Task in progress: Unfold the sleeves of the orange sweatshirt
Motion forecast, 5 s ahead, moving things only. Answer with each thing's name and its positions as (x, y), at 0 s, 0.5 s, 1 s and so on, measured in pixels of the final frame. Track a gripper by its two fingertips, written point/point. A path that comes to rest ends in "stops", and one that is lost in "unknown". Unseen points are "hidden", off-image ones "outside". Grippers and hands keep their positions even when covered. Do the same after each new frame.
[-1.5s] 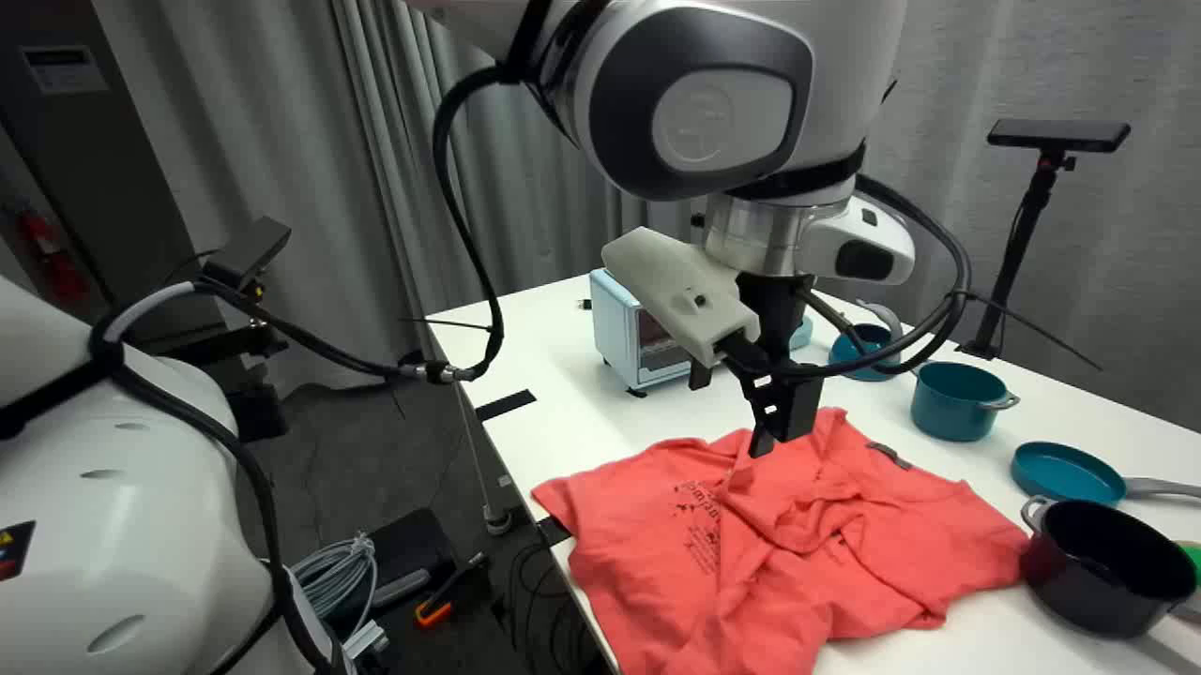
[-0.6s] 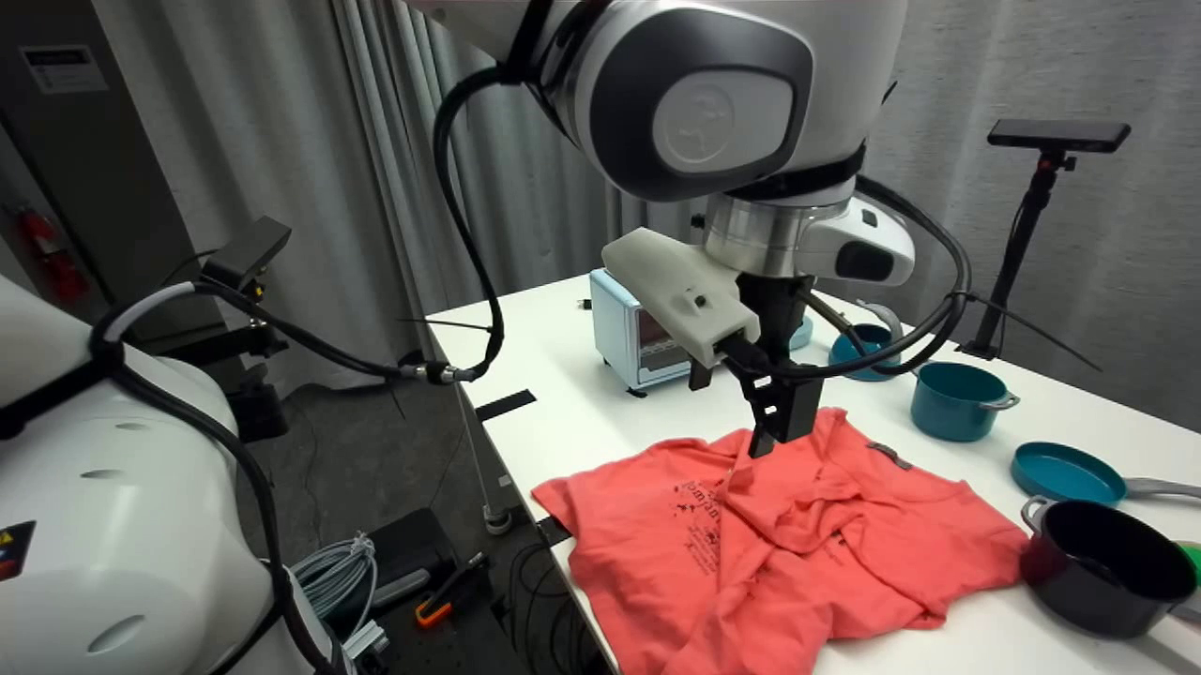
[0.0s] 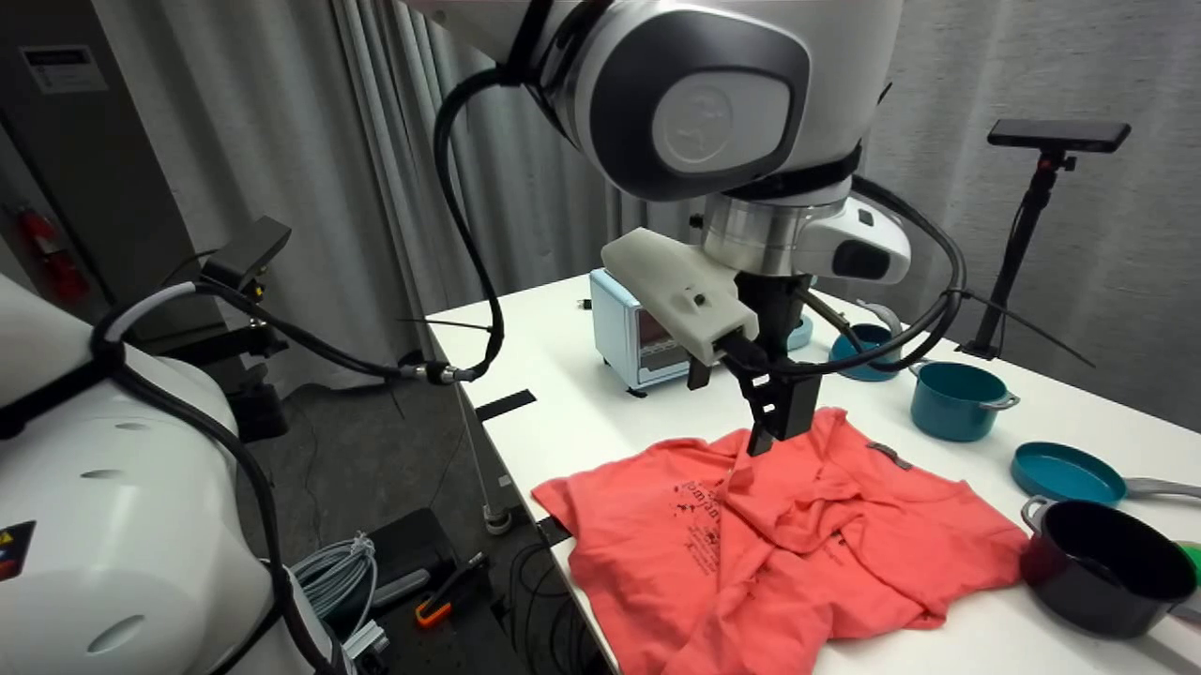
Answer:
gripper: (758, 451)/(701, 391) (772, 434)/(713, 388) (789, 453)/(733, 414) (787, 479)/(733, 443) (789, 498)/(745, 468) (776, 493)/(762, 484) (782, 502)/(747, 477) (784, 501)/(732, 465) (771, 498)/(738, 475) (753, 489)/(752, 488) (761, 479)/(760, 478)

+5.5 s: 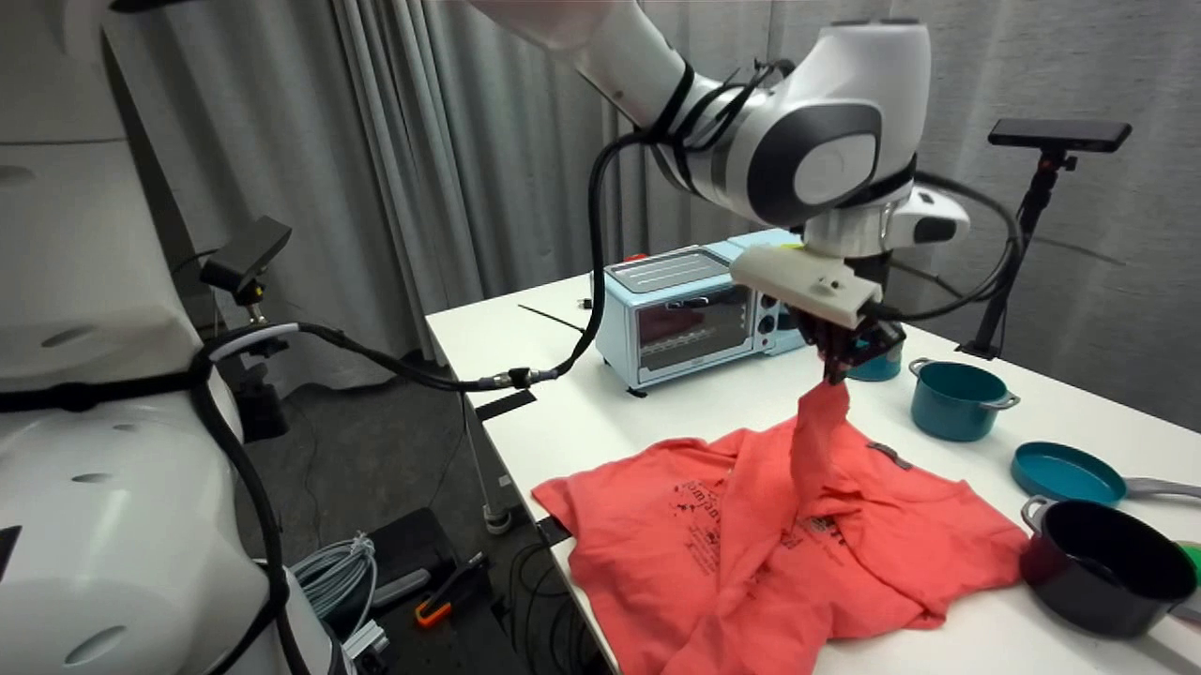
orange sweatshirt: (773, 536) (780, 533) (801, 540) (813, 549) stops
gripper: (834, 384)/(832, 383) (957, 356)/(954, 355) (1178, 435)/(1174, 433) outside outside outside (1160, 530)/(1027, 455) (967, 602)/(859, 530) (838, 614)/(747, 554) (782, 600)/(701, 551) (778, 600)/(697, 552)

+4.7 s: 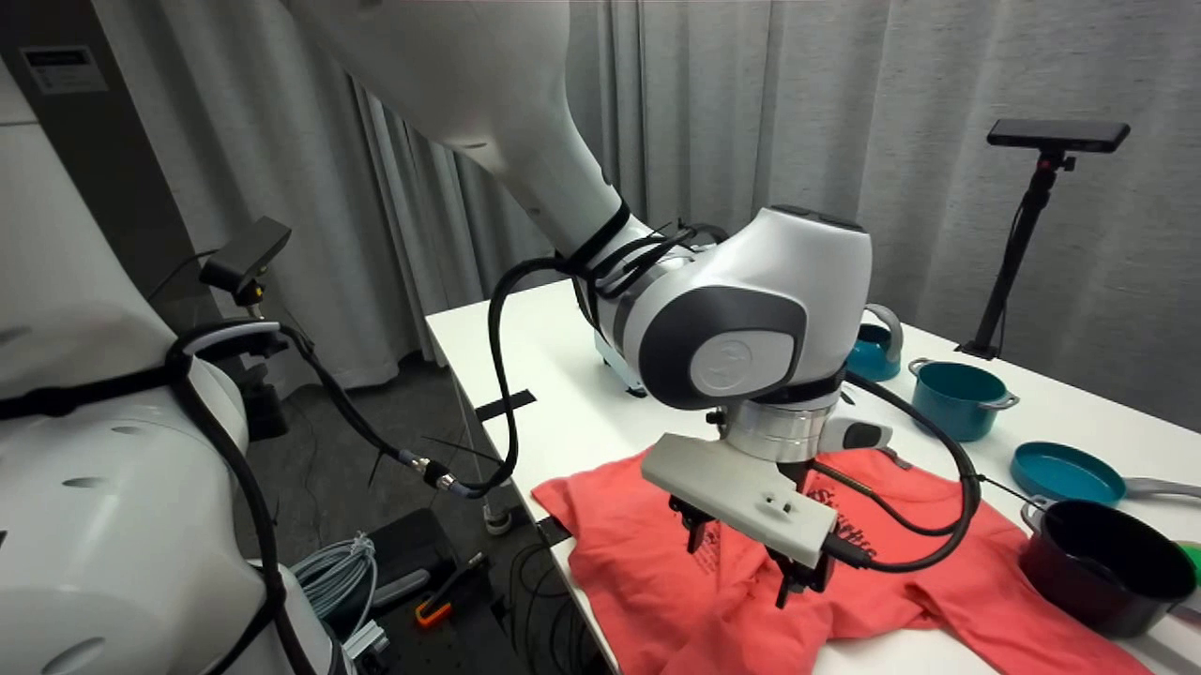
gripper: (779, 599)/(698, 551) (771, 607)/(692, 559) (757, 635)/(681, 583) (723, 646)/(687, 619) (717, 625)/(712, 622) (705, 546)/(700, 544) (657, 429)/(653, 427) (601, 377)/(597, 376) (552, 388)/(548, 387) (566, 386)/(534, 382) (621, 357)/(556, 347)

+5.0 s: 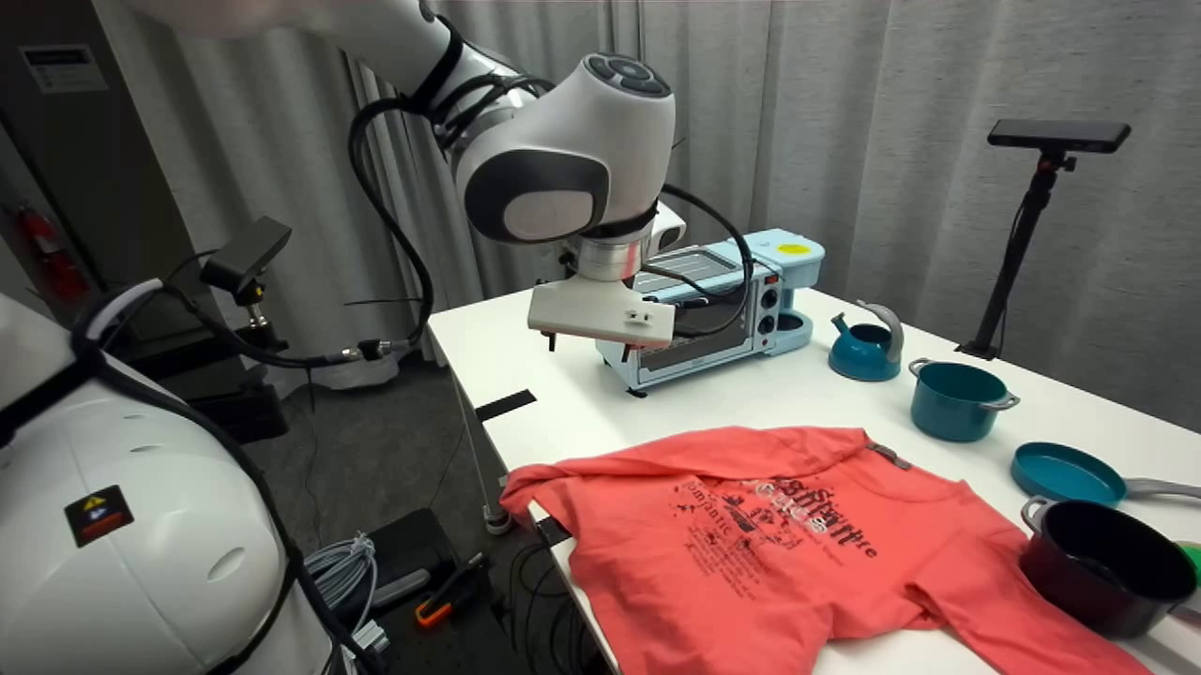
gripper: (621, 357)/(556, 347) (628, 353)/(562, 343) (663, 354)/(598, 346) (758, 394)/(693, 381) (826, 416)/(763, 398) (848, 449)/(787, 428) (851, 457)/(798, 438) (832, 453)/(814, 447) (826, 446)/(825, 446) (840, 454)/(809, 442) (858, 454)/(798, 432)

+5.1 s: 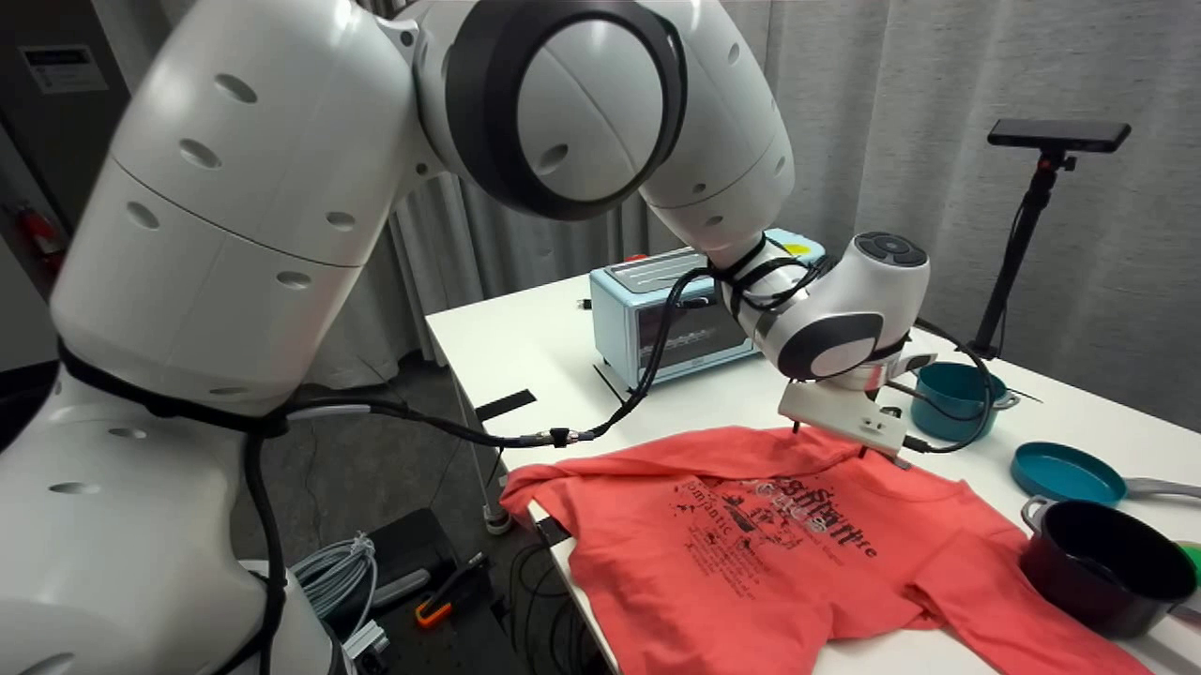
gripper: (858, 453)/(799, 431) (862, 450)/(801, 429) (859, 450)/(799, 430) (849, 453)/(790, 431) (833, 460)/(778, 438) (811, 460)/(789, 450) (799, 457)/(798, 456) (818, 428)/(817, 428) (801, 411)/(800, 410) (791, 402)/(790, 401) (796, 389)/(795, 388)

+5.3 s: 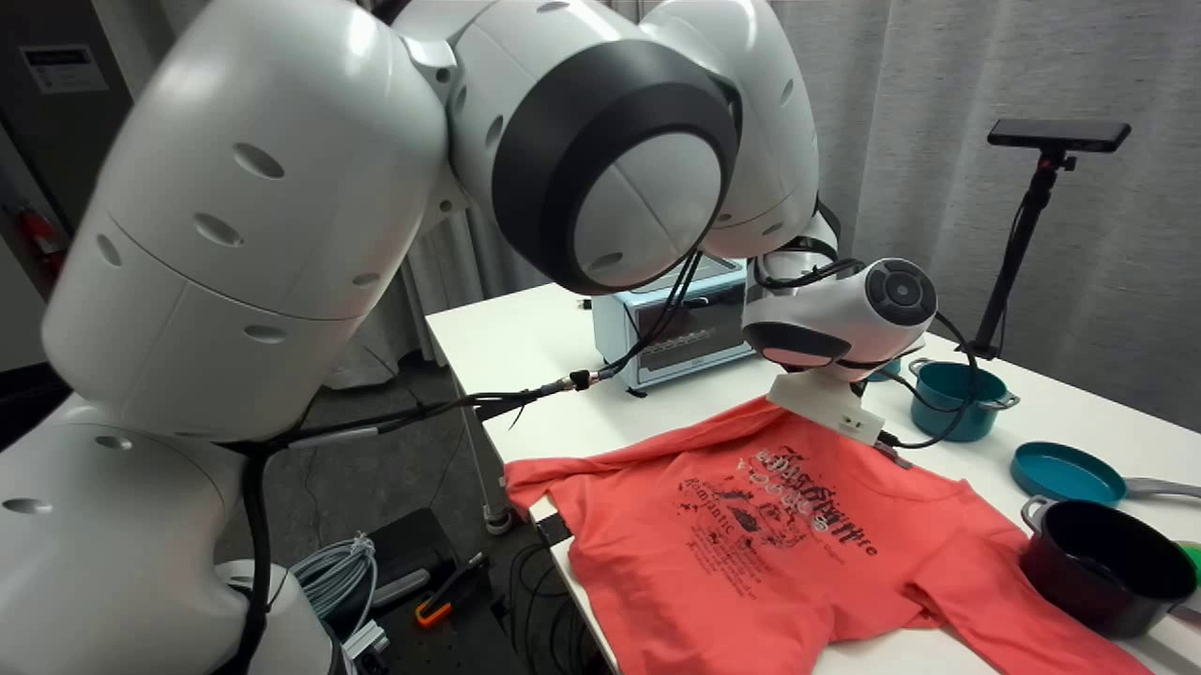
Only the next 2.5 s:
gripper: (806, 387)/(805, 387) (822, 392)/(802, 384) (833, 415)/(783, 394) (789, 376)/(733, 360) (773, 329)/(708, 320) (805, 295)/(724, 286)

